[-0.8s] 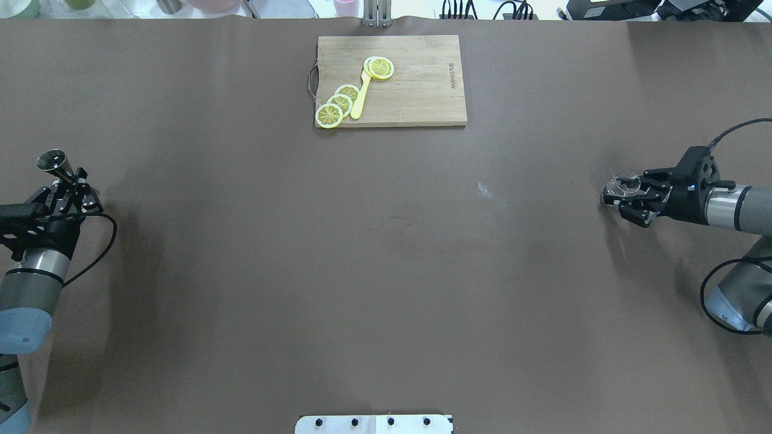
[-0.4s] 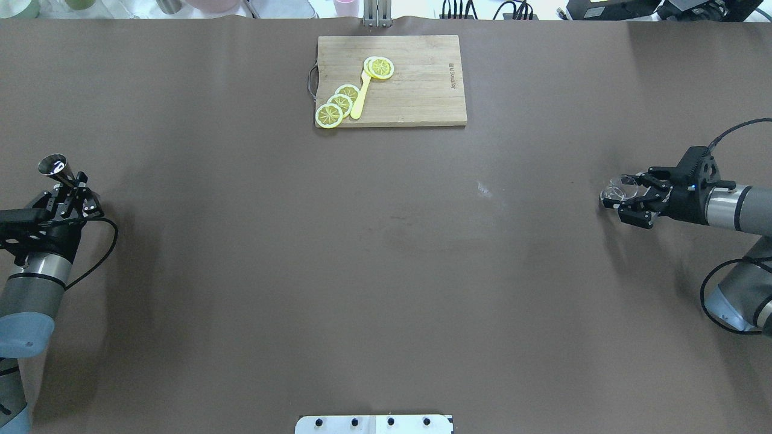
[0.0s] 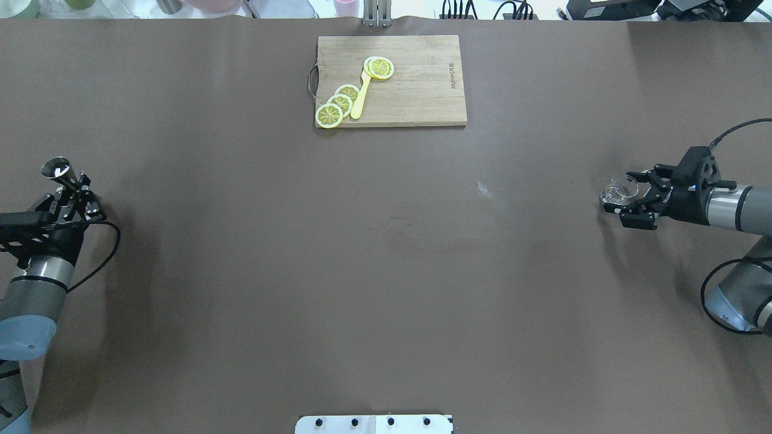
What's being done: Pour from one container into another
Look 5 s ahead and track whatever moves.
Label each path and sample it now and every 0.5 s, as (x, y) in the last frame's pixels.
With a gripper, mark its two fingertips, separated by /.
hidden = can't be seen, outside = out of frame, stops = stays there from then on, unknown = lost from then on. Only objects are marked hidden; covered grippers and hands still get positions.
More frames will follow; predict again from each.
steel double-cone jigger: (71, 182) (75, 184) (77, 184) (79, 184) (83, 183) (87, 180) (96, 178) (106, 175) stops
robot's left gripper: (77, 176)/(88, 176) (80, 178)/(91, 178) (83, 179)/(94, 178) (85, 178)/(95, 178) (87, 178)/(97, 178) (87, 179)/(101, 179) (85, 179)/(104, 179) (93, 177)/(119, 178) (103, 165)/(149, 172) (122, 140)/(165, 151) (119, 114)/(161, 128)
robot's right gripper: (604, 205)/(626, 177) (612, 211)/(632, 182) (656, 219)/(676, 190) (706, 220)/(726, 194) (748, 243)/(770, 222) (767, 230)/outside outside outside outside outside outside

